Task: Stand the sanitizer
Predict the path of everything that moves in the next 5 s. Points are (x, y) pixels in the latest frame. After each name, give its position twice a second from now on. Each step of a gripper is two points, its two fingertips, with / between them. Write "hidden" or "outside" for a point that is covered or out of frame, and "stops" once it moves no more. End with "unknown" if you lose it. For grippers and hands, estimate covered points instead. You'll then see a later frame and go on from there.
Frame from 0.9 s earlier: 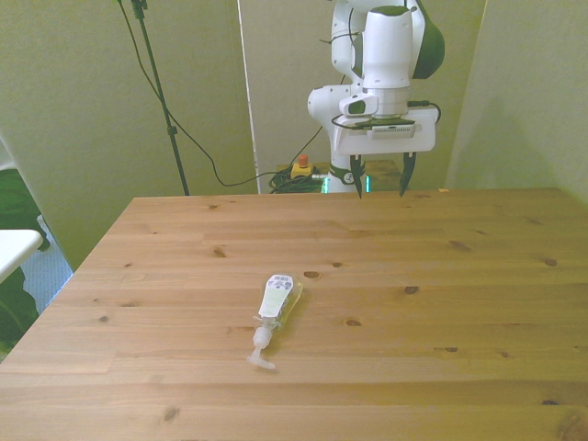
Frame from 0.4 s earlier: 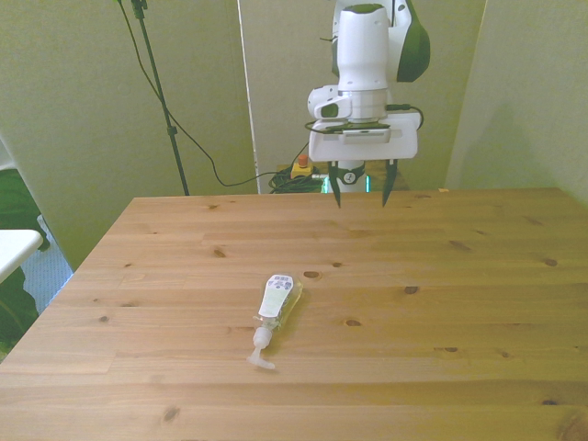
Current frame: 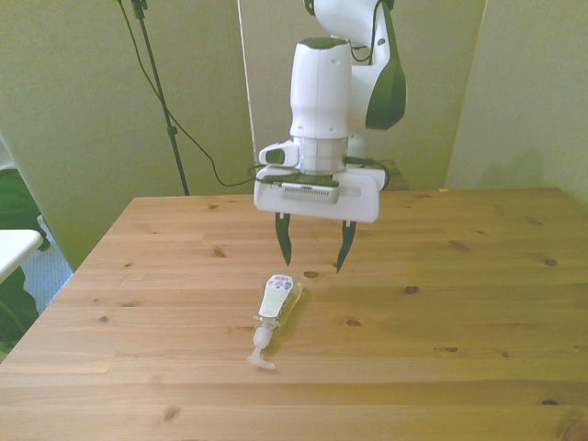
clear sanitizer pump bottle: (276, 312) (276, 312) (276, 312) (276, 312) (276, 312) (271, 312) (266, 312) (283, 312) (319, 296) (335, 279) (337, 277)
robot gripper: (288, 266)/(337, 273) (246, 316)/(300, 331) (231, 335)/(283, 353) (225, 341)/(274, 360) (223, 346)/(266, 361) (231, 349)/(256, 359) (235, 350)/(248, 356) (250, 340)/(259, 345) (298, 286)/(307, 289) (322, 243)/(331, 246) (325, 236)/(334, 239)

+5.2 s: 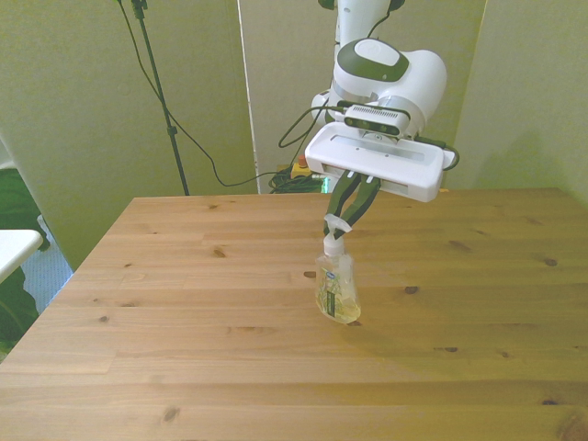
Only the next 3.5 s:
clear sanitizer pump bottle: (337, 278) (328, 295) (324, 303) stops
robot gripper: (326, 235)/(335, 239) (317, 256)/(325, 260) (313, 266)/(325, 272) (317, 263)/(344, 275) (326, 266)/(367, 280) (336, 265)/(388, 279) (350, 239)/(400, 249) (345, 199)/(393, 202)

